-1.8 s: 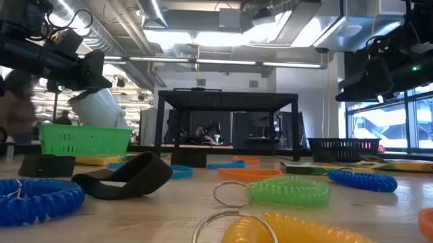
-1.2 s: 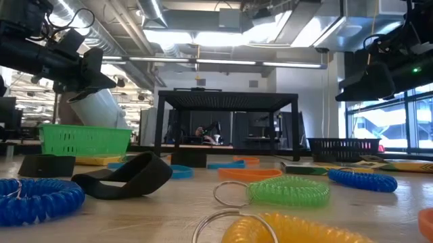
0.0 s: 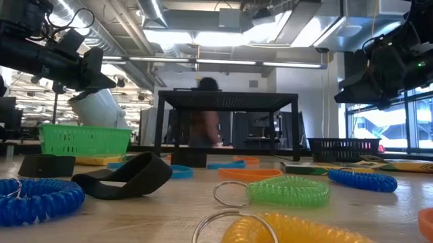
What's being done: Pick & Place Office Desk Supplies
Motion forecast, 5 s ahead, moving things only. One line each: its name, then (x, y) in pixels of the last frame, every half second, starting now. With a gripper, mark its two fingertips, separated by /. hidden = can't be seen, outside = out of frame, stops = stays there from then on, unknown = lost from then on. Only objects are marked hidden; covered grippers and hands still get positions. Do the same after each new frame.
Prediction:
robot's left gripper: (116, 86)/(116, 86) (121, 85)/(121, 85) (122, 83)/(122, 83) (127, 71)/(129, 67) (129, 43)/(129, 34) stops
robot's right gripper: (334, 100)/(335, 101) (333, 97)/(334, 99) (333, 96)/(333, 98) (329, 84)/(329, 86) (325, 44)/(326, 50) (345, 84)/(349, 87) (369, 123)/(373, 124) (365, 141)/(374, 143) (364, 153)/(378, 154) (357, 152)/(371, 153) (370, 166)/(382, 163)

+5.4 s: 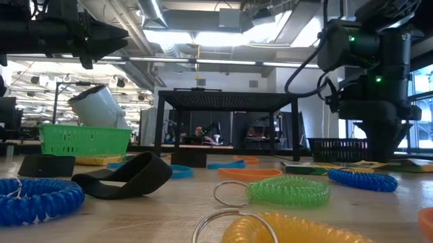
yellow and green crayon box: (410, 165) (411, 165) (387, 154) (365, 129) (344, 100) (348, 108) (355, 118) (357, 127) (351, 133) (344, 140) (340, 144)
robot's left gripper: (129, 43)/(129, 36) (129, 43)/(129, 36) (129, 43)/(129, 36) (129, 44)/(129, 37) (127, 49)/(129, 42) (127, 49)/(129, 43) stops
robot's right gripper: (382, 167)/(385, 165) (391, 168)/(391, 168) (374, 151)/(374, 151) (328, 91)/(328, 91) (335, 71)/(335, 71) (339, 82)/(339, 81) (345, 91)/(345, 91) (342, 110)/(342, 110) (340, 116)/(341, 116) (335, 114)/(339, 112) (328, 115)/(333, 113)

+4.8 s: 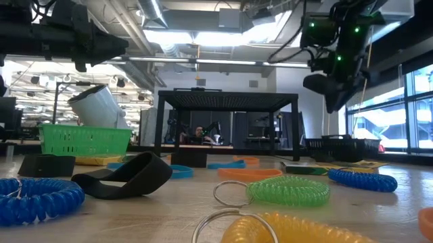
robot's right gripper: (328, 113)/(334, 111) (323, 118)/(327, 118) (321, 140)/(323, 142) (323, 150)/(323, 150) (321, 153)/(321, 153) (318, 168)/(316, 164) (319, 168)/(319, 168) (303, 138)/(303, 138) (373, 1)/(372, 3) outside outside

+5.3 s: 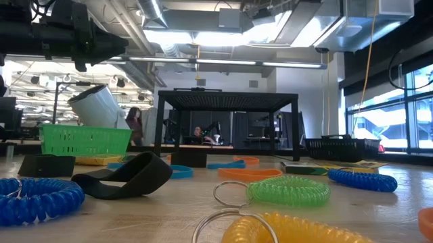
yellow and green crayon box: (329, 167) (329, 167) (329, 167) (329, 167) (328, 167) (326, 167) (325, 167) (323, 167) (325, 168) (335, 167) (340, 152)
blue coil keychain: (362, 180) (362, 180) (362, 180) (362, 180) (362, 180) (362, 180) (362, 180) (362, 180) (363, 180) (369, 181) (384, 184)
robot's right gripper: outside outside outside (372, 77)/(371, 83) (353, 119)/(357, 125) (375, 151)/(378, 160) (354, 154)/(358, 166) (346, 156)/(350, 166) (346, 165)/(349, 173) (360, 168)/(360, 169) (354, 146)/(354, 147)

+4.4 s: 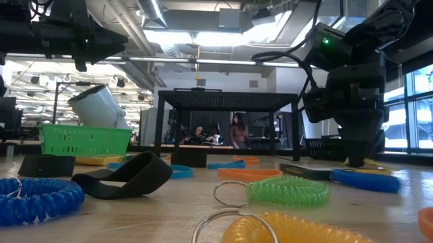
yellow and green crayon box: (334, 169) (339, 155) (344, 140) (347, 115) (337, 96) (341, 113) (345, 126) (352, 132) (351, 134) (346, 143) (346, 143)
blue coil keychain: (365, 180) (381, 183) (397, 186) stops
robot's right gripper: (355, 168)/(356, 170) (359, 157)/(359, 158) (356, 116)/(356, 116) (356, 86)/(356, 86) (345, 77)/(346, 77) (345, 97)/(345, 97) (346, 109)/(346, 109) (347, 114)/(348, 113) (347, 115)/(349, 112) (349, 105)/(352, 104) (335, 82)/(337, 83)

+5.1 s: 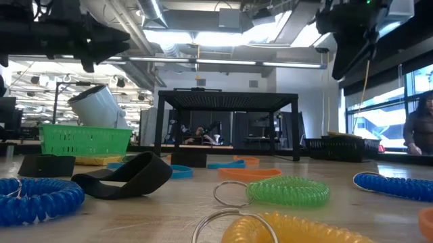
wide black wristband: (189, 159) (189, 159) (189, 159) (189, 159) (179, 157) (180, 154) (219, 102) (288, 23) (292, 5) stops
robot's left gripper: (131, 47)/(131, 39) (160, 48)/(162, 40) (192, 70)/(196, 67) (197, 109)/(195, 106) (184, 154)/(178, 153) (186, 166)/(184, 167) (228, 116)/(228, 116) (254, 7)/(254, 7) (254, 5)/(254, 5) outside outside
robot's right gripper: (334, 78)/(335, 80) (336, 68)/(336, 71) (341, 66)/(339, 69) (338, 65)/(335, 67) (333, 62)/(331, 65) (333, 62)/(332, 65) (321, 53)/(319, 56) (273, 10)/(271, 16) (256, 8)/(253, 12) outside/(254, 4) outside

